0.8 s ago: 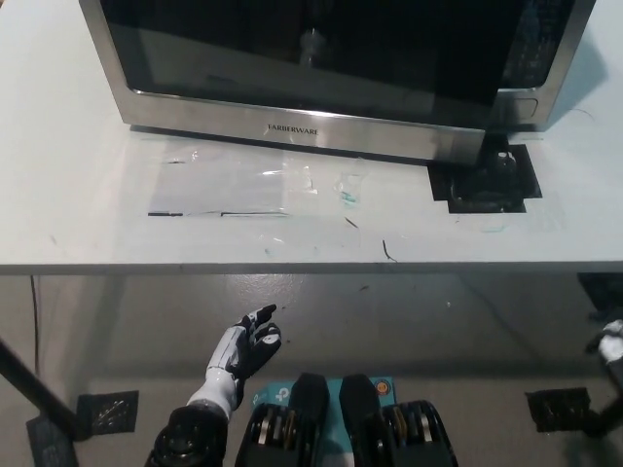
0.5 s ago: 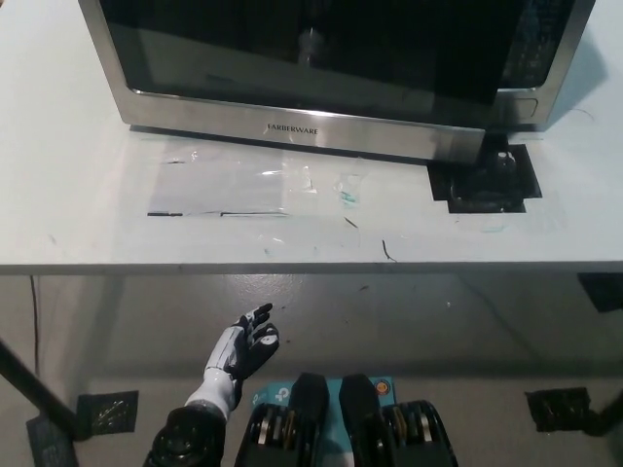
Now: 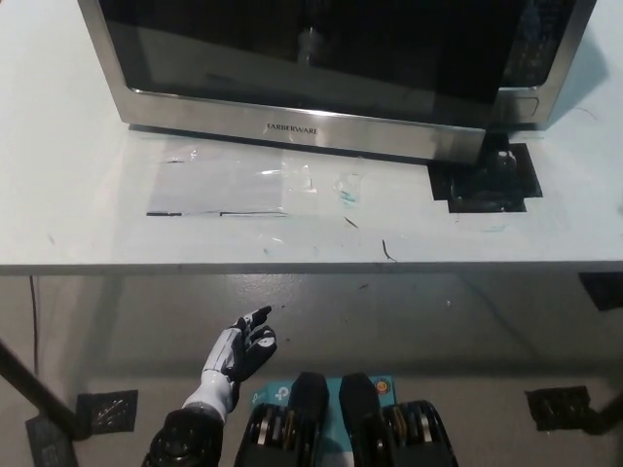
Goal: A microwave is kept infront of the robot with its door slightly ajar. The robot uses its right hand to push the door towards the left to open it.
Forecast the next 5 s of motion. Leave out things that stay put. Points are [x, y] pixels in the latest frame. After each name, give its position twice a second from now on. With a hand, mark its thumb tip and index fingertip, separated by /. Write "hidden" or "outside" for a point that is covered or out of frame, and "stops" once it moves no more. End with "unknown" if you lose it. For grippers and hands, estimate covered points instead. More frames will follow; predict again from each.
microwave door with steel frame: [302, 58] [302, 58] [302, 58] [289, 66] [275, 96] [252, 134] [214, 165] [182, 181] [164, 188] [166, 188] [176, 185]
left robot hand: [273, 335]/[271, 308] [276, 335]/[274, 308] [276, 335]/[274, 308] [276, 333]/[270, 306] [278, 334]/[275, 306] [279, 331]/[273, 305] [277, 330]/[272, 306] [279, 329]/[274, 306] stops
right robot hand: outside [562, 75]/[569, 7] [510, 71]/[536, 34] [493, 85]/[517, 48] [470, 156]/[477, 111] [398, 239]/[406, 184] [346, 298]/[339, 227] [313, 331]/[307, 271] [349, 353]/[341, 293] [485, 366]/[493, 307] [539, 376]/[557, 324]

